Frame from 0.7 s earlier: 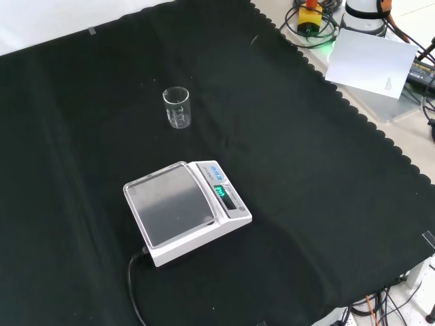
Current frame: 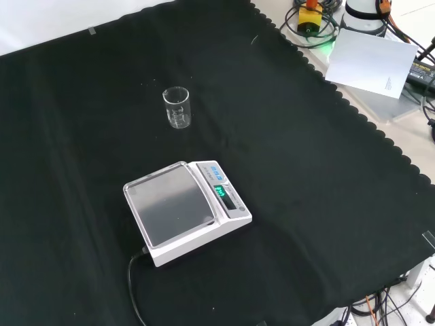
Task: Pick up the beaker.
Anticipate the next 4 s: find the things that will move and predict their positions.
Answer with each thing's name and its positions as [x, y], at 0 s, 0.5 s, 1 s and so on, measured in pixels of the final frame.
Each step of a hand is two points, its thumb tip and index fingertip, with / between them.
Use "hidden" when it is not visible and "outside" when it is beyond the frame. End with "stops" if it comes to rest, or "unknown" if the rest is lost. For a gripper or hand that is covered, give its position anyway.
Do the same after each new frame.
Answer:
white robot hand: outside outside outside [226, 98]/[165, 83] [220, 107]/[163, 94] [214, 116]/[160, 105] [208, 118]/[155, 107] [202, 119]/[150, 107] [195, 123]/[161, 116]

